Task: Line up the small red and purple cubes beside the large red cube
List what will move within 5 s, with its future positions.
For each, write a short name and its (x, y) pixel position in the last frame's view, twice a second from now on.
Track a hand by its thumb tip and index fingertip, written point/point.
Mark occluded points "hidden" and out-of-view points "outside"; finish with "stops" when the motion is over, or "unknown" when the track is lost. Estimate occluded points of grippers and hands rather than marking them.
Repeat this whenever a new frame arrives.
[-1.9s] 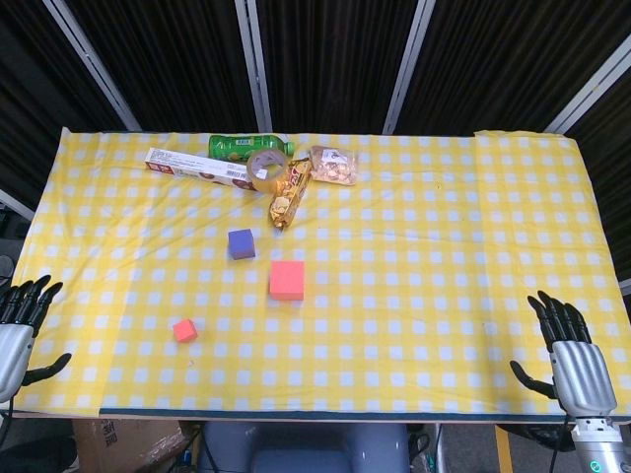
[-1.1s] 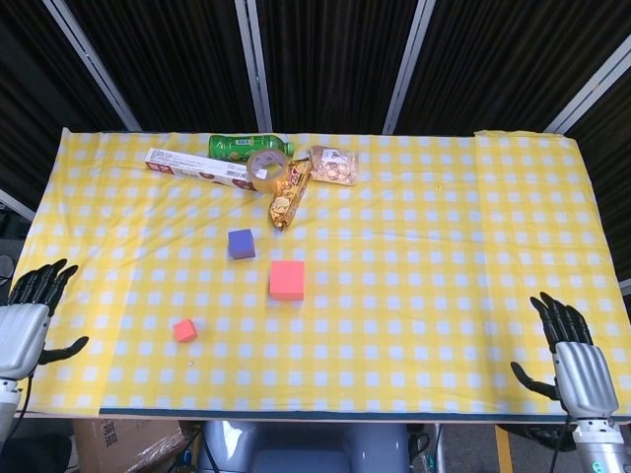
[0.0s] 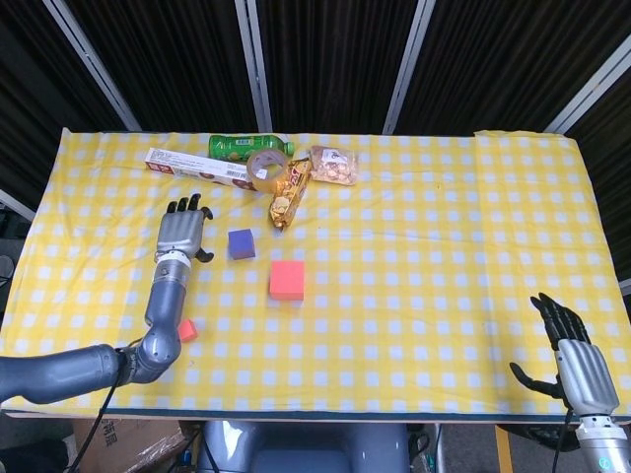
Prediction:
purple cube: (242, 244) (242, 244) (244, 245) (244, 259) (251, 272) (258, 278) (261, 281) stops
left robot hand: (212, 255)/(211, 217) (232, 259)/(232, 221) (237, 259)/(237, 229) (237, 272)/(240, 244) (243, 284)/(247, 257) (252, 290)/(256, 263) (254, 293)/(259, 265) (253, 295)/(259, 265) (248, 299)/(258, 259) (223, 312)/(246, 274) (184, 330)/(217, 296)

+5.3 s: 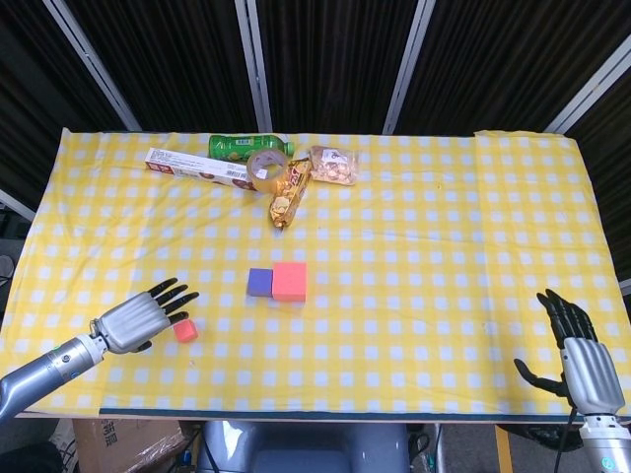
small red cube: (185, 331) (185, 331) (186, 331) (188, 328) (189, 311) (200, 289) (220, 279) (232, 279) (239, 279) stops
left robot hand: (151, 344)/(187, 315) (161, 341)/(198, 312) (172, 339)/(200, 316) (179, 334)/(198, 318) (181, 318)/(194, 301) (194, 297)/(201, 277) (215, 288)/(218, 268) (229, 288)/(230, 268) (235, 290)/(237, 269) (224, 293)/(227, 259) (208, 291)/(218, 263)

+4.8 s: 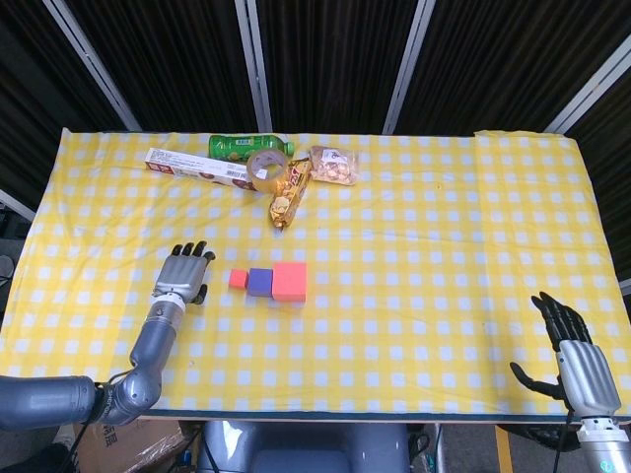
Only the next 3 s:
left robot hand: (205, 286)/(214, 257) (212, 298)/(223, 272) (219, 305)/(230, 279) (223, 307)/(234, 281) (212, 308)/(225, 277) (178, 310)/(189, 256) (117, 332)/(118, 265)

